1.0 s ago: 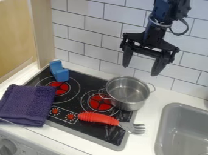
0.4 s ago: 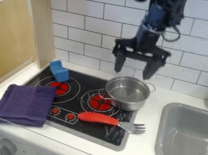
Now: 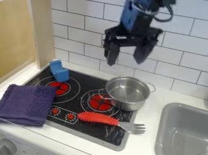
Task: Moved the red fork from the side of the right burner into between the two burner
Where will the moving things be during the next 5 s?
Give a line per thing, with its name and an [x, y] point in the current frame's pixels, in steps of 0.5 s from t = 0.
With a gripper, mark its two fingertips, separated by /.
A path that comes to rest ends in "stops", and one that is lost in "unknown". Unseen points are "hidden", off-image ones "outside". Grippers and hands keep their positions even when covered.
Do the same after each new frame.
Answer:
red-handled fork: [111, 122] [111, 122] [111, 122] [111, 122] [111, 122] [111, 122] [111, 122] [111, 124] [111, 123] [105, 109] [98, 95]
black robot gripper: [111, 65]/[139, 63] [95, 84]/[116, 73] [87, 105]/[102, 89] [90, 115]/[102, 97] [92, 121]/[103, 103] [95, 127]/[104, 109] [98, 135]/[105, 116] [100, 133]/[104, 121] [100, 131]/[103, 121] [92, 113]/[98, 105] [85, 94]/[94, 89]

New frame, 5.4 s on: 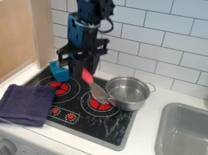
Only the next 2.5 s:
red-handled fork: [93, 84] [90, 74] [84, 75] [84, 82] [88, 83] [88, 84]
black robot gripper: [78, 80]/[90, 76] [79, 69]/[92, 68] [75, 71]/[88, 70] [76, 79]/[88, 78] [80, 81]/[92, 80] [78, 83]/[93, 82]

